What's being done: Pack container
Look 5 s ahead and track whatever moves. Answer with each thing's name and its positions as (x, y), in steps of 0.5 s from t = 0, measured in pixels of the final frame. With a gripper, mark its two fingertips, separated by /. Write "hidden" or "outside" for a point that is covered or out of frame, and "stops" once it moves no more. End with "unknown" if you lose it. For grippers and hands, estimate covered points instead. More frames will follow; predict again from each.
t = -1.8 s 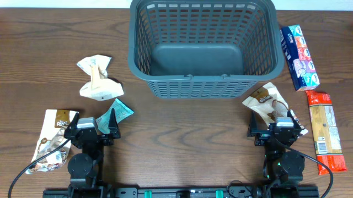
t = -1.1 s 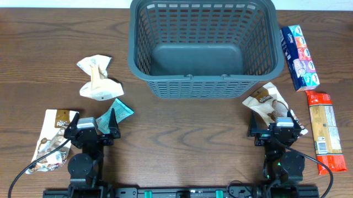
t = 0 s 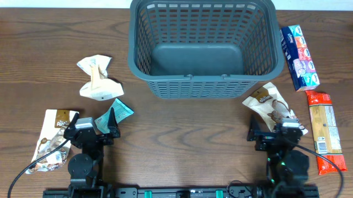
robot's right gripper: (254, 116)/(284, 118) (265, 128)/(299, 130) (272, 119)/(308, 118) (275, 101)/(307, 98) (293, 97)/(325, 99) (285, 95)/(312, 93) (281, 98)/(307, 93) (268, 112)/(291, 108) (264, 114)/(287, 110) (262, 114)/(285, 112) (266, 112)/(280, 112)

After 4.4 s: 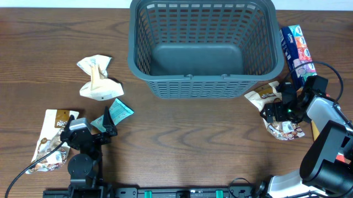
cream and brown snack pouch: (275, 111) (275, 110) (276, 110) (284, 97) (297, 76) (287, 57) (260, 38) (212, 32) (195, 38) (192, 51) (188, 63)
robot's right gripper: (262, 114)/(285, 112) (266, 112)/(280, 112) (270, 111)/(276, 111) (274, 106)/(279, 107) (291, 80)/(295, 81) (321, 49)/(326, 49) (280, 37)/(285, 35) (216, 37)/(219, 32) (198, 41)/(200, 37) (194, 62)/(204, 42) (201, 47)/(218, 19)

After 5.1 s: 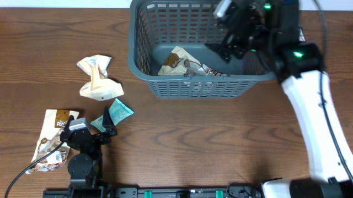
blue Kleenex tissue multipack: (299, 57) (299, 57) (299, 57) (299, 57) (299, 57) (299, 57) (297, 57) (295, 57) (276, 48) (245, 34) (215, 19)
robot's right gripper: (209, 42)/(229, 13) (292, 27)/(331, 18) (309, 40)/(342, 40) (307, 48)/(335, 49) (293, 62)/(317, 63) (286, 67)/(308, 69) (286, 68)/(300, 69) (284, 68)/(295, 69) (296, 48)/(309, 48) (299, 16)/(316, 9) (225, 30)/(233, 14)

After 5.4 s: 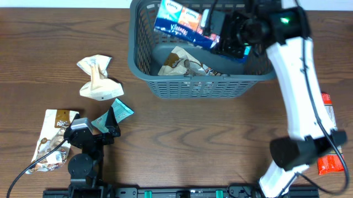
blue Kleenex tissue multipack: (201, 31) (201, 42) (200, 51) (200, 56) stops
robot's right gripper: (212, 50)/(216, 36) (209, 60)/(212, 48) (209, 63)/(212, 51) (208, 68)/(213, 48) (205, 39)/(217, 12) (313, 11)/outside (325, 69)/outside (298, 114)/(331, 126) (293, 118)/(324, 119) (305, 130)/(334, 133) (316, 138)/(345, 142)

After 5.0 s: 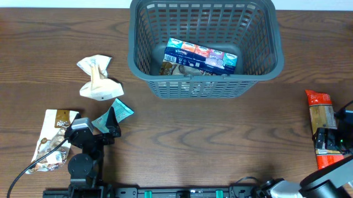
spaghetti packet with red ends: (325, 132) (325, 132) (325, 132) (325, 132) (325, 131) (325, 128) (326, 107) (328, 67) (317, 22) (272, 34) (228, 46)
robot's right gripper: (315, 138)/(344, 143) (326, 130)/outside (318, 126)/(345, 128) (312, 129)/(338, 131) (318, 128)/(329, 129) (322, 125)/(325, 125) (319, 115)/(322, 116) (328, 59)/(331, 59) (313, 5)/(318, 4) (223, 11)/(226, 6) (205, 48)/(207, 44)

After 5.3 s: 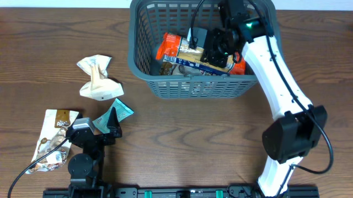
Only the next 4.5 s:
spaghetti packet with red ends: (201, 54) (201, 69) stops
robot's left gripper: (82, 114)/(111, 110) (82, 114)/(111, 110) (82, 114)/(111, 110) (79, 118)/(110, 112) (72, 100)/(107, 98) (68, 74)/(99, 69) (60, 57)/(91, 52) (72, 66)/(99, 62) (79, 70)/(104, 65) (87, 82)/(106, 77)
robot's right gripper: (202, 58)/(203, 55) (196, 65)/(202, 49) outside (316, 34)/(343, 37) (288, 73)/(309, 78) (280, 80)/(299, 86) (278, 80)/(296, 85) (278, 80)/(296, 85) (277, 80)/(294, 84) (277, 79)/(294, 83)

